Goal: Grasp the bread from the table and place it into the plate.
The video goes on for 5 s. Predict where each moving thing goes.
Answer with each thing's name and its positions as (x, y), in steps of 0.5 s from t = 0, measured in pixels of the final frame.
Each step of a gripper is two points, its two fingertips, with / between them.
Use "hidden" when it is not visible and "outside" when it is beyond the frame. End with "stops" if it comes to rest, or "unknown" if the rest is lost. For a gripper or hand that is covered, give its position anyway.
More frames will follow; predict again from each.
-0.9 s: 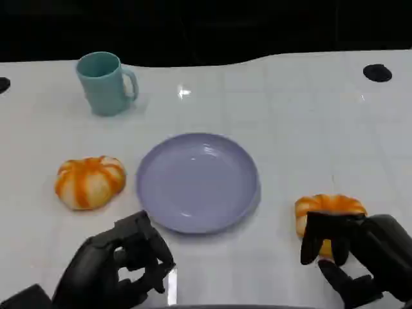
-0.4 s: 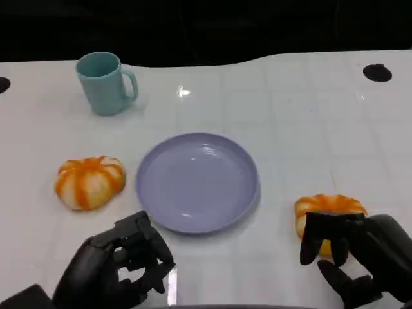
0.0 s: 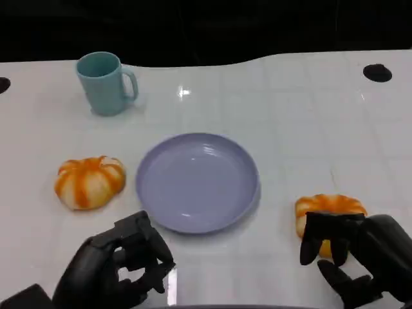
orange-striped round bread: (331, 225) (331, 225) (331, 225) (331, 225) (331, 225) (327, 220) (321, 214) (302, 194) (267, 174) (236, 170) (211, 173)
left black gripper: (173, 264)/(169, 261) (173, 264)/(169, 261) (172, 264)/(168, 262) (173, 264)/(169, 262) (175, 265)/(171, 262) (176, 266)/(172, 263) (177, 265)/(174, 262) (179, 264)/(175, 261) (181, 267)/(177, 265) (182, 268)/(178, 266) (184, 269)/(180, 266)
right black gripper: (320, 262)/(305, 263) (320, 255)/(294, 241) (332, 263)/(303, 207) (336, 268)/(304, 194) (335, 269)/(303, 201) (327, 254)/(303, 205) (317, 243)/(301, 205) (299, 225)/(284, 186) (265, 203)/(251, 165) (238, 197)/(218, 157) (220, 197)/(195, 152)

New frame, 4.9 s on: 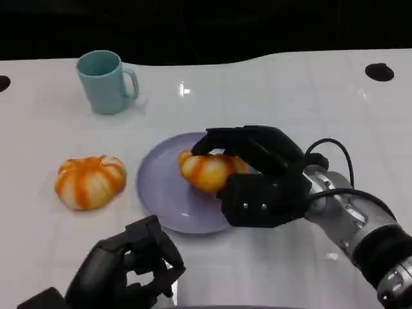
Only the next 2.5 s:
orange-striped round bread: (213, 170) (203, 184) (193, 198) (191, 201) stops
right black gripper: (218, 194)/(192, 153) (230, 207)/(204, 151) (242, 219)/(216, 148) (271, 221)/(250, 188) (295, 233)/(277, 225) (312, 254)/(296, 252)

